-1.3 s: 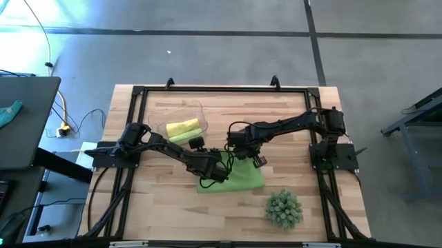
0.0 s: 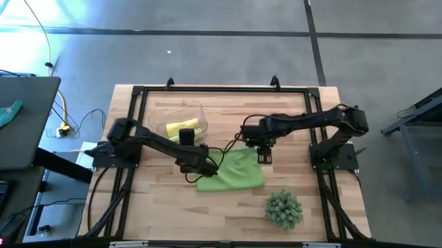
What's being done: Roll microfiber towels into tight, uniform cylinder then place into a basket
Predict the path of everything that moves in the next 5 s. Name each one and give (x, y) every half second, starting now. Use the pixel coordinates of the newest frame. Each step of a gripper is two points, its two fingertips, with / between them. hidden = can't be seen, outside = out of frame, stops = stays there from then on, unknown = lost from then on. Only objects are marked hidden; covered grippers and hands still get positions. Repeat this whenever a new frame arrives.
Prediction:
green microfiber towel: (230, 171) (231, 171) (231, 171) (232, 172) (232, 172) (229, 174) (225, 177) (225, 177) (224, 176) stops
robot's left gripper: (186, 141)/(186, 146) (199, 163)/(199, 166) (204, 168)/(204, 170) (204, 184)/(204, 185) (207, 169)/(207, 170) (200, 176)/(200, 177) (202, 191)/(202, 191) (204, 185)/(204, 186) (203, 191)/(203, 192) (204, 195)/(204, 196) (200, 198)/(199, 201)
robot's right gripper: (261, 152)/(261, 145) (251, 162)/(251, 156) (250, 163)/(251, 157) (246, 148)/(246, 143) (253, 158)/(255, 153) (255, 160)/(257, 155) (241, 140)/(243, 135) (248, 163)/(251, 158) (244, 156)/(246, 151) (244, 150)/(245, 144) (241, 181)/(240, 174)

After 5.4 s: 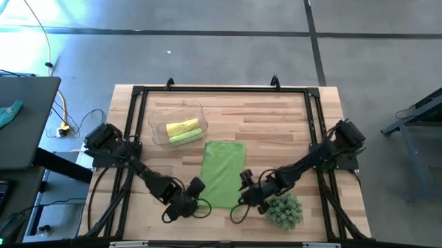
green microfiber towel: (222, 174) (222, 174) (221, 176) (220, 176) (220, 176) (221, 177) (222, 176) (223, 170) (223, 163) stops
robot's left gripper: (199, 199)/(194, 205) (203, 199)/(198, 205) (200, 202)/(200, 203) (201, 202)/(200, 203) (201, 204)/(201, 204) (202, 204)/(202, 204) (202, 195)/(202, 195) (204, 188)/(204, 189) (204, 183)/(204, 184) (205, 177)/(205, 177) (205, 176)/(205, 176)
robot's right gripper: (244, 199)/(239, 191) (241, 205)/(236, 197) (241, 208)/(236, 200) (239, 210)/(234, 203) (238, 208)/(237, 206) (240, 207)/(240, 207) (236, 204)/(236, 204) (239, 202)/(239, 202) (241, 189)/(241, 189) (241, 179)/(241, 179) (244, 182)/(245, 177)

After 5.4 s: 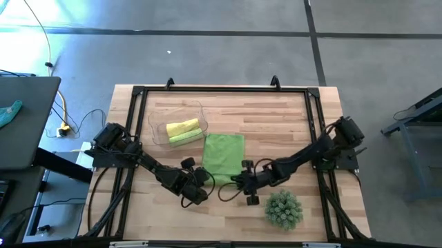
robot's left gripper: (205, 177)/(205, 177) (205, 175)/(206, 179) (201, 167)/(203, 174) (200, 175)/(200, 181) (192, 179)/(192, 183) (205, 177)/(204, 186) (207, 174)/(206, 182) (206, 175)/(207, 181) (209, 179)/(209, 182) (208, 183)/(209, 185) (207, 183)/(207, 184)
robot's right gripper: (237, 189)/(236, 183) (239, 185)/(240, 176) (241, 186)/(241, 178) (241, 186)/(241, 178) (240, 186)/(241, 177) (240, 186)/(241, 177) (242, 184)/(243, 176) (241, 185)/(240, 177) (242, 186)/(242, 178) (243, 182)/(243, 182) (241, 178)/(241, 178)

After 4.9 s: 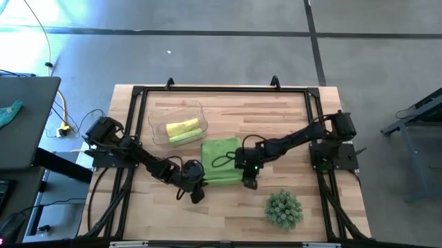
green microfiber towel: (222, 162) (220, 158) (219, 158) (217, 157) (217, 156) (216, 156) (215, 156) (213, 156) stops
robot's left gripper: (208, 184)/(208, 185) (208, 178)/(209, 182) (212, 181)/(212, 188) (209, 177)/(209, 181) (205, 179)/(205, 179) (206, 179)/(206, 179) (205, 179)/(205, 179) (202, 176)/(203, 177) (202, 175)/(203, 177) (200, 176)/(201, 179) (196, 175)/(196, 182)
robot's right gripper: (243, 181)/(243, 181) (242, 176)/(242, 176) (239, 174)/(239, 174) (237, 175)/(238, 173) (238, 173)/(236, 168) (236, 178)/(234, 172) (235, 174)/(233, 166) (238, 176)/(237, 168) (231, 178)/(230, 171) stops

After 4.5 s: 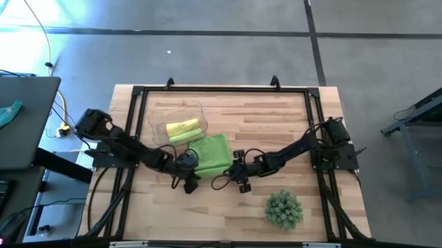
robot's left gripper: (200, 176)/(201, 179) (196, 175)/(196, 182) (203, 176)/(202, 183) (201, 170)/(202, 177) (199, 174)/(199, 174) (200, 179)/(201, 179) (201, 180)/(201, 181) (201, 180)/(201, 182) (208, 187)/(208, 193) (207, 181)/(208, 187) (202, 182)/(204, 188)

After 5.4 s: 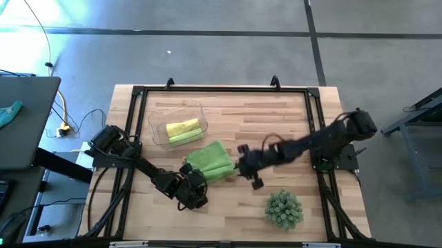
green microfiber towel: (210, 163) (209, 163) (207, 163) (206, 164) (203, 165) (202, 165) (202, 165) (205, 165) (211, 181) (212, 183) (213, 185)
robot's left gripper: (201, 183)/(204, 188) (202, 184)/(204, 189) (202, 184)/(204, 189) (202, 184)/(204, 189) (200, 184)/(202, 190) (202, 185)/(204, 191) (196, 182)/(198, 191) (193, 182)/(195, 187) (198, 200)/(198, 200) (198, 205)/(198, 205) (199, 203)/(199, 203)
robot's right gripper: (235, 174)/(233, 168) (232, 182)/(230, 176) (228, 172)/(227, 165) (227, 169)/(224, 162) (226, 168)/(225, 164) (227, 169)/(227, 168) (226, 170)/(226, 170) (230, 178)/(229, 175) (228, 184)/(226, 179) (233, 188)/(230, 183) (233, 198)/(230, 193)

